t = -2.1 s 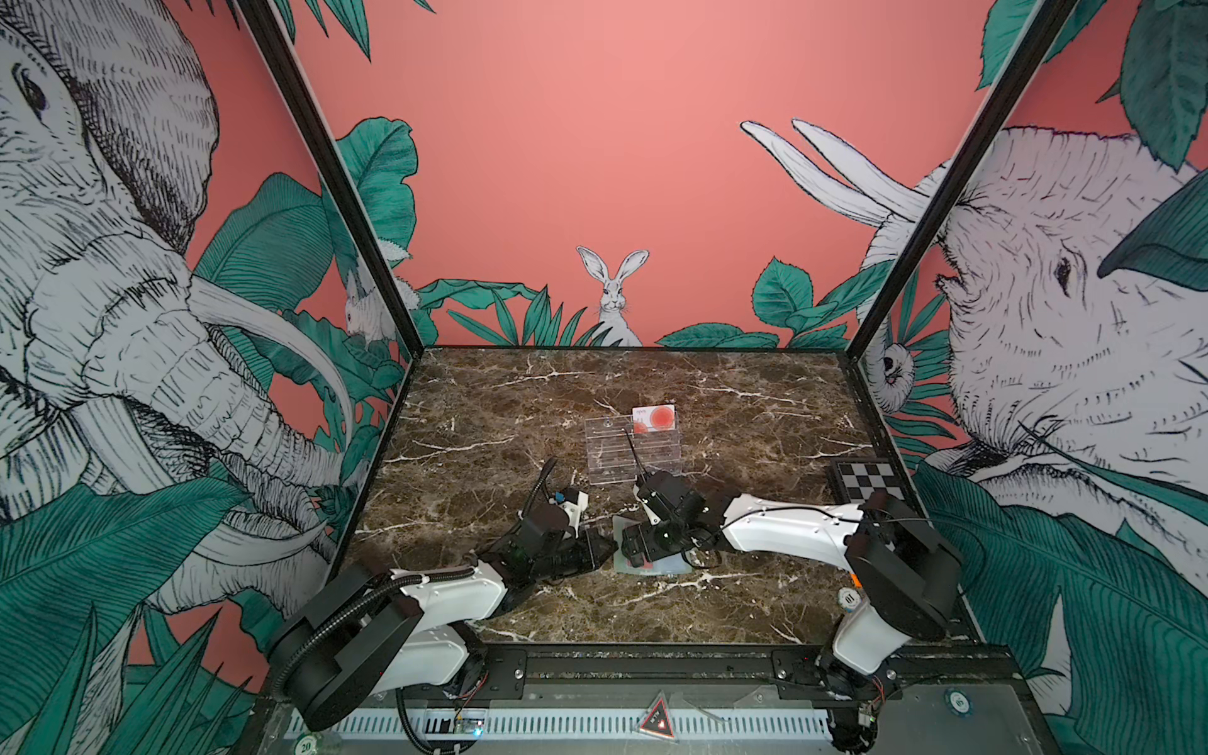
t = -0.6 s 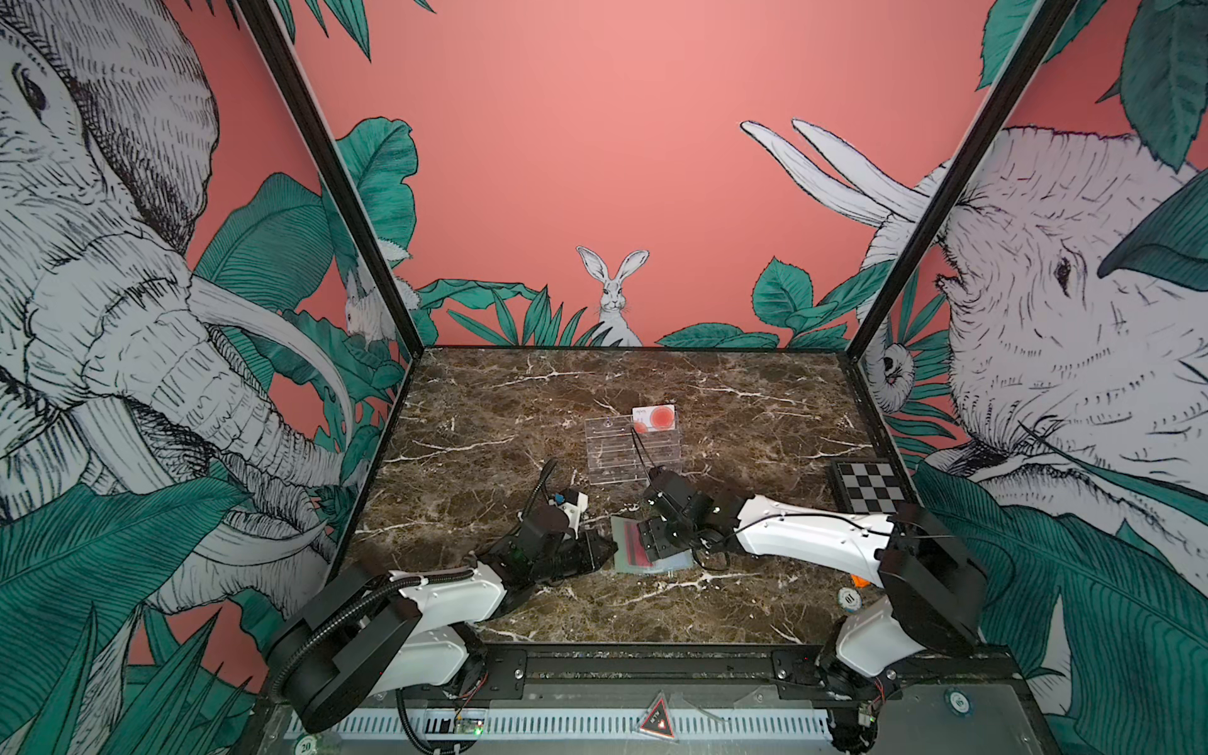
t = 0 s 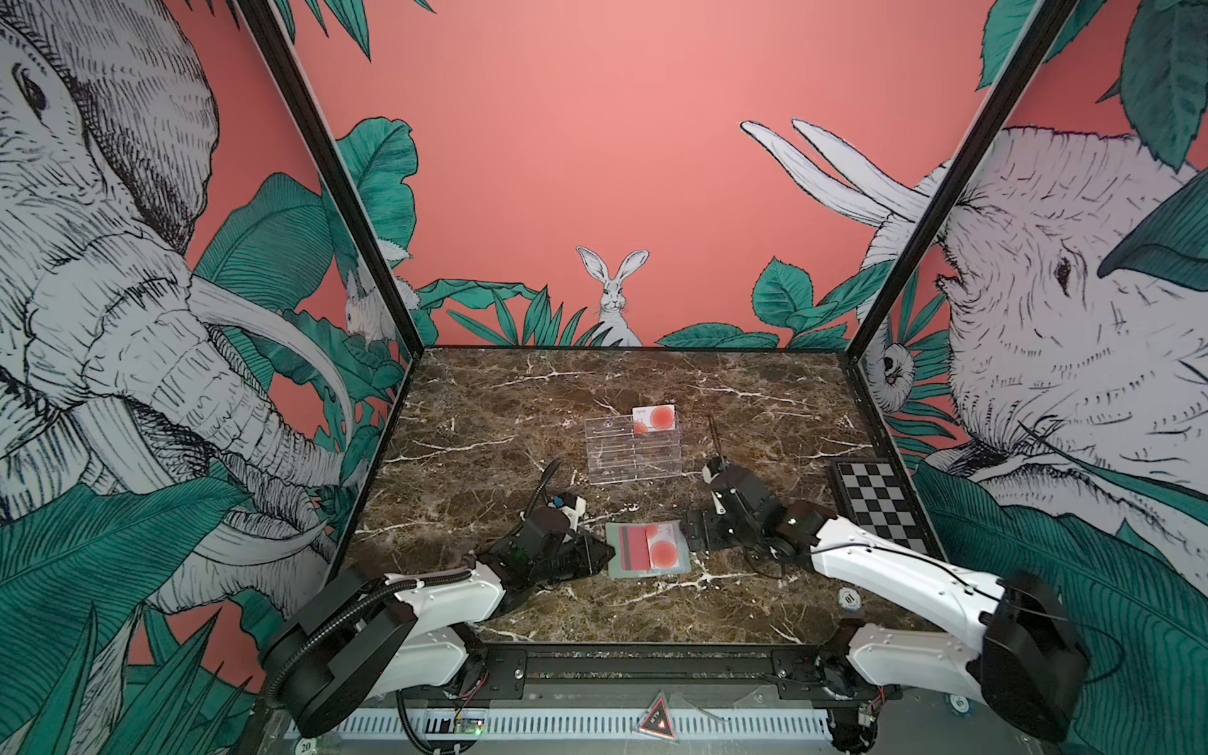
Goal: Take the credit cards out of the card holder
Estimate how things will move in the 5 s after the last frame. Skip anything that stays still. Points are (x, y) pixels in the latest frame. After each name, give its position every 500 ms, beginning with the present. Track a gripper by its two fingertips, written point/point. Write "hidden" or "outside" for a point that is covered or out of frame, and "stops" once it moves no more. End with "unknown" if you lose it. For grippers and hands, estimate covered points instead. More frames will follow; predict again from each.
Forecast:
red and white credit card: (661, 545) (659, 546) (657, 547) (657, 547) (657, 547) (656, 547) (653, 547) (647, 547) (647, 547) (642, 543) (630, 531)
robot's left gripper: (608, 555)/(615, 553) (600, 532)/(622, 528) (634, 548)/(645, 545) (643, 545)/(651, 542) (643, 549)/(649, 547) (647, 550)/(649, 548) (646, 551)/(646, 551) (638, 553)/(642, 550) (641, 551)/(648, 547) (642, 547)/(642, 547) (625, 531)/(625, 531)
robot's right gripper: (681, 526)/(723, 519) (668, 513)/(690, 511) (671, 528)/(671, 528) (673, 539)/(673, 539) (669, 538)/(669, 538) (668, 538)/(669, 538) (668, 538)/(668, 538) (668, 538)/(668, 538) (668, 538)/(668, 538) (670, 540)/(671, 540) (678, 538)/(683, 538)

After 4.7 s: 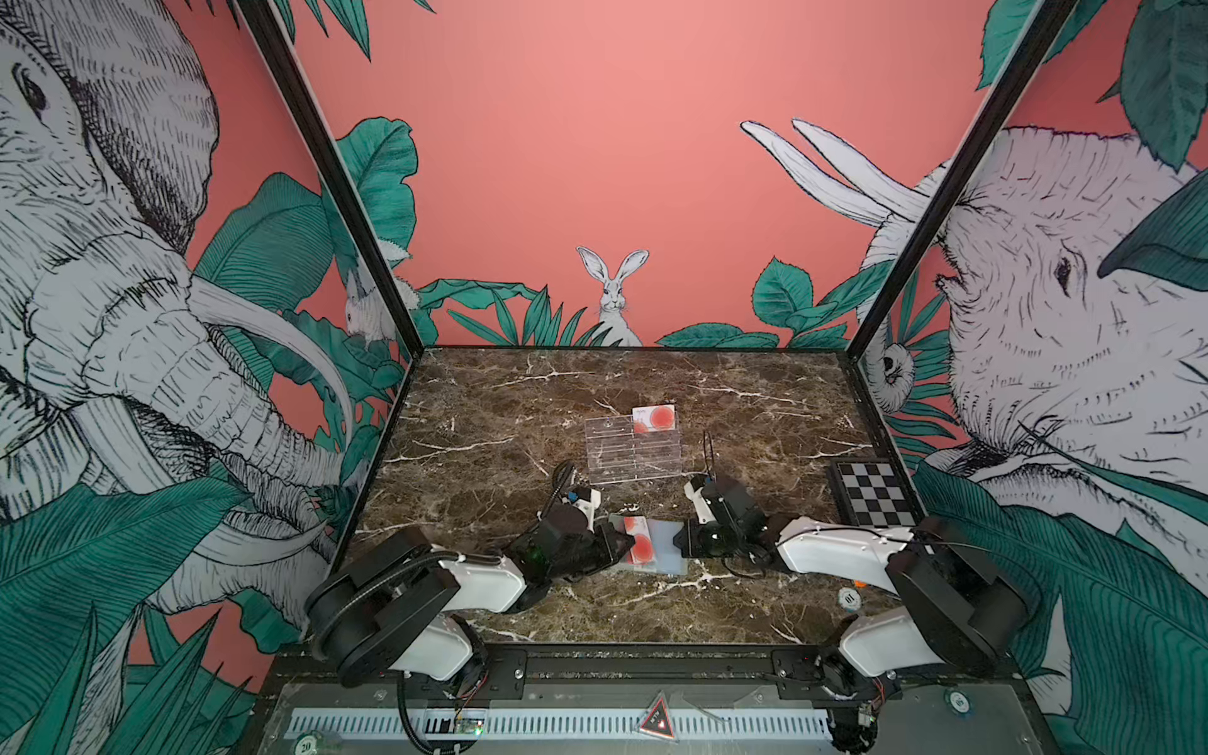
red and white credit card: (638, 540) (625, 525) (640, 485) (668, 464) (684, 454) (693, 448) (697, 447) (700, 451) (703, 457) (707, 464) (711, 468)
robot's left gripper: (634, 541)/(634, 541) (617, 525)/(617, 525) (634, 489)/(634, 489) (663, 467)/(663, 467) (681, 456)/(681, 456) (686, 448)/(686, 448) (689, 451)/(689, 451) (692, 453)/(692, 453) (677, 458)/(690, 449) (621, 444)/(651, 448) (584, 440)/(623, 459)
robot's right gripper: (673, 542)/(674, 542) (679, 518)/(698, 517) (708, 468)/(734, 473) (716, 448)/(736, 453) (707, 440)/(718, 447) (706, 440)/(713, 445) (707, 441)/(711, 445) (707, 443)/(707, 443) (709, 451)/(709, 451) (713, 453)/(713, 453) (717, 458)/(717, 458)

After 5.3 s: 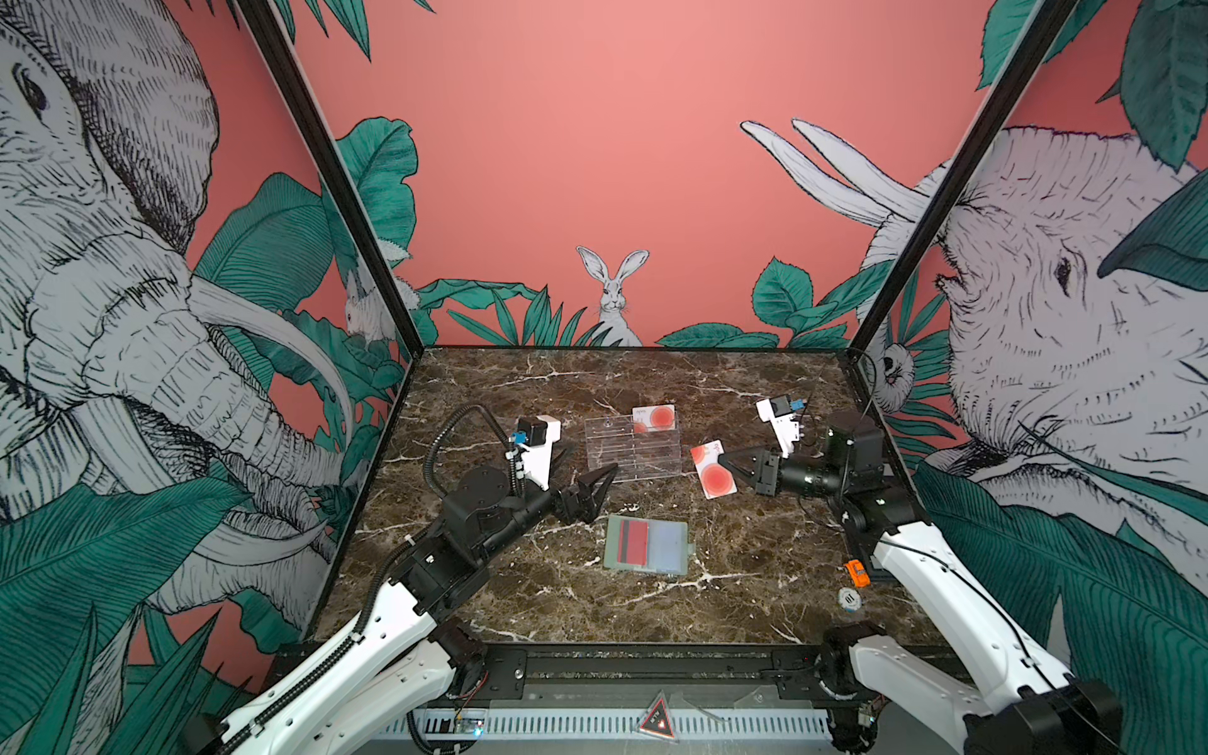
red and white credit card: (713, 470) (712, 476) (717, 478) (723, 483) (725, 474) (721, 465) (716, 455) (713, 447) (708, 439) (702, 428) (698, 420)
robot's left gripper: (574, 445)/(614, 466) (566, 453)/(607, 477) (554, 462)/(597, 486) (543, 464)/(588, 486) (537, 466)/(582, 487) (526, 470)/(573, 490) (525, 473)/(572, 493) stops
robot's right gripper: (718, 460)/(718, 460) (716, 466)/(716, 466) (719, 470)/(719, 470) (723, 477)/(723, 476) (723, 468)/(723, 468) (718, 460)/(718, 460) (713, 449)/(713, 449) (709, 440)/(709, 439) (705, 435)/(705, 434) (696, 422)/(696, 421) (691, 412)/(691, 412)

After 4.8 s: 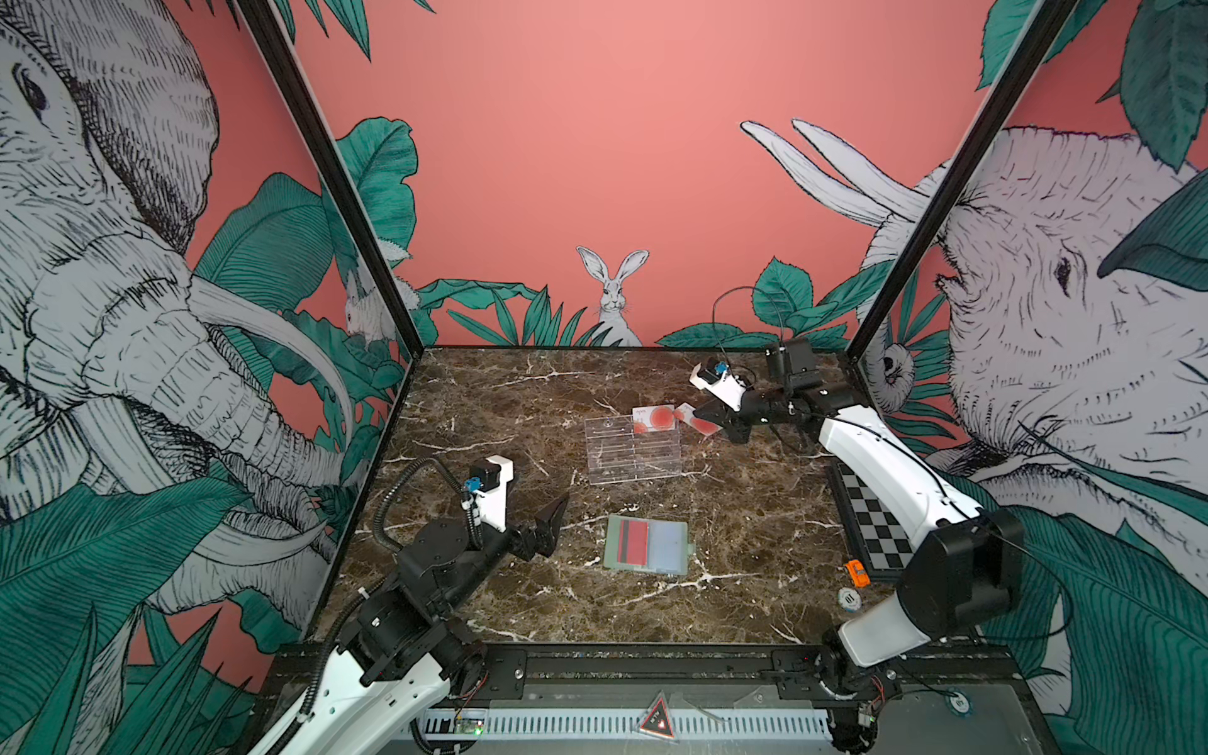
red and white credit card: (698, 421) (697, 419) (693, 414) (683, 406) (674, 398) (662, 402) (656, 408) stops
robot's right gripper: (693, 414)/(693, 413) (691, 414)/(691, 414) (689, 411)/(689, 411) (680, 401)/(680, 401) (668, 394)/(668, 393) (659, 397)/(659, 397) (654, 402)/(654, 402) stops

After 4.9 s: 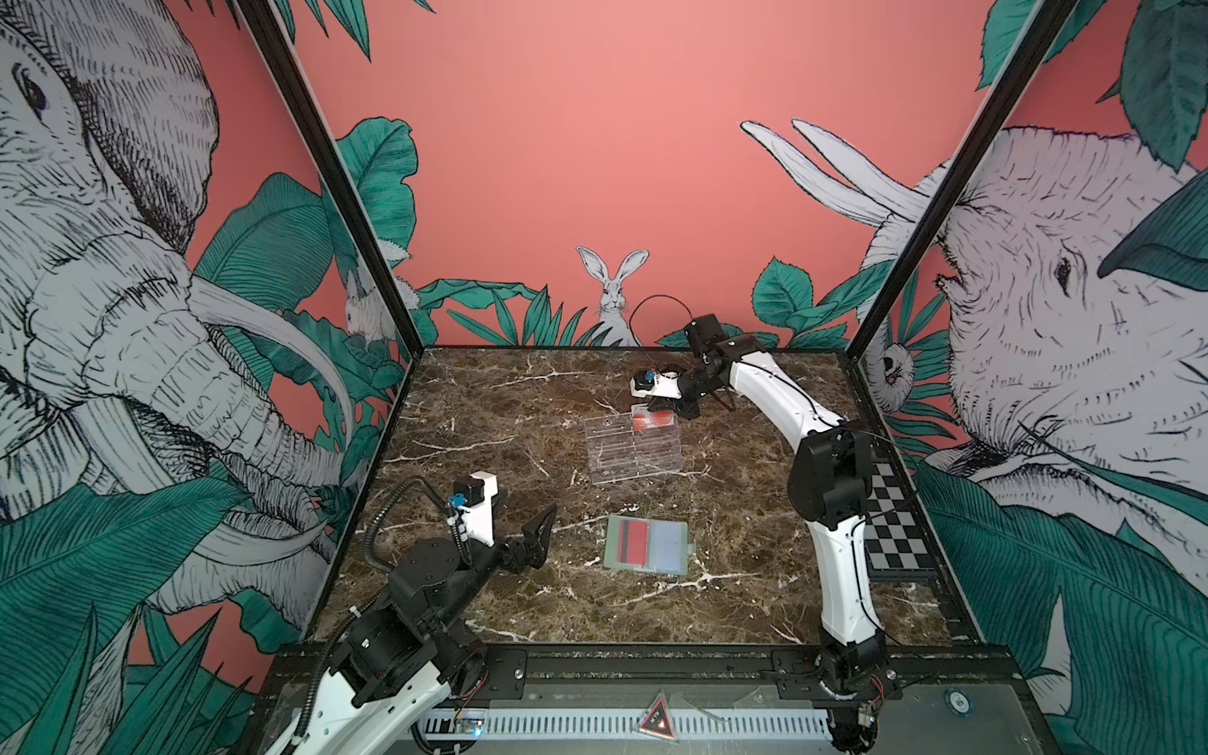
robot's left gripper: (509, 493)/(555, 507) (509, 494)/(555, 508) (510, 496)/(555, 509) (512, 496)/(557, 509) (519, 495)/(563, 509) (523, 496)/(567, 510) (537, 505)/(580, 512) (568, 517)/(606, 516) (576, 524)/(613, 518) (583, 533)/(618, 521) (590, 531)/(618, 517)
robot's right gripper: (647, 409)/(647, 409) (648, 410)/(647, 408) (648, 412)/(647, 399) (651, 396)/(655, 373) (673, 349)/(701, 324) (727, 347)/(753, 358) (742, 381)/(774, 391) (749, 428)/(782, 439) (742, 446)/(774, 458) (696, 478)/(726, 486) (669, 499)/(694, 503)

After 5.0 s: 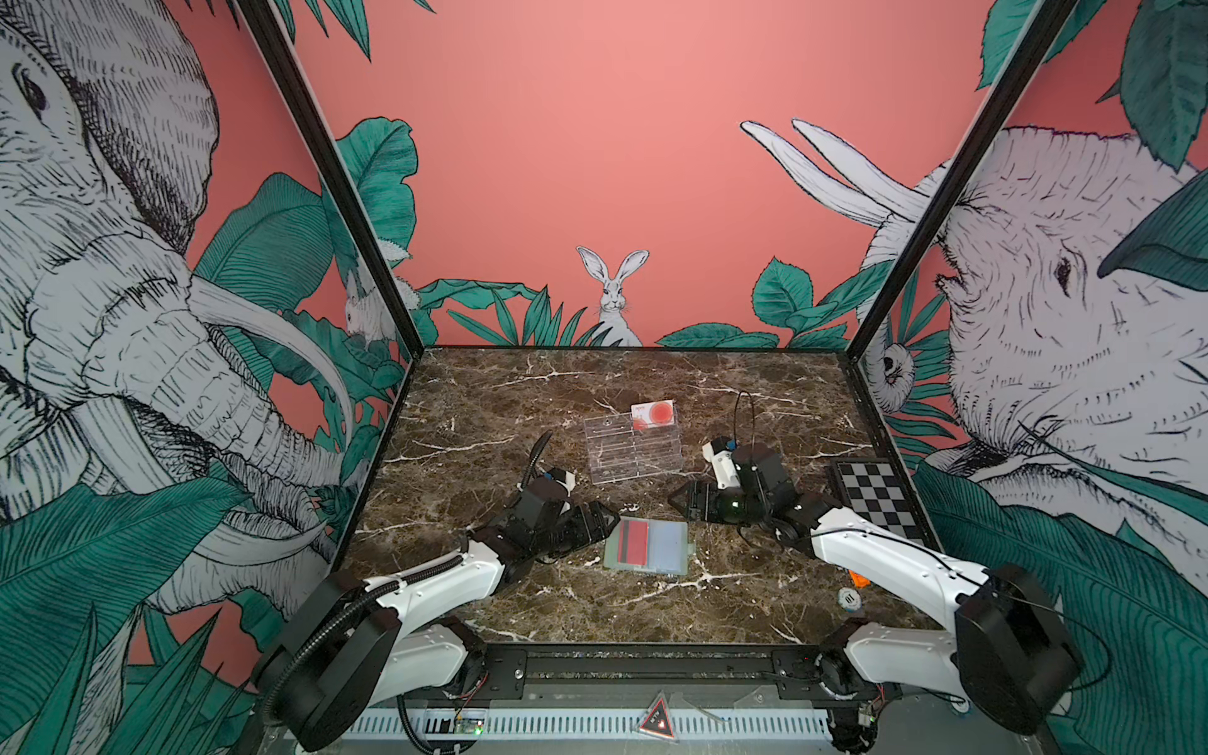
robot's left gripper: (590, 532)/(618, 518) (595, 539)/(622, 525) (599, 545)/(623, 531) (604, 547)/(622, 536) (609, 543)/(620, 537) (601, 548)/(614, 542) (606, 550)/(617, 545) (614, 546)/(616, 545) stops
robot's right gripper: (669, 500)/(693, 503) (661, 517)/(673, 519) (668, 536)/(668, 536) (676, 547)/(676, 547) (676, 547)/(676, 547) (676, 547)/(676, 547) (675, 547)/(676, 547) (675, 547)/(675, 547) (681, 546)/(681, 546) (675, 548)/(690, 549) (655, 553)/(682, 554)

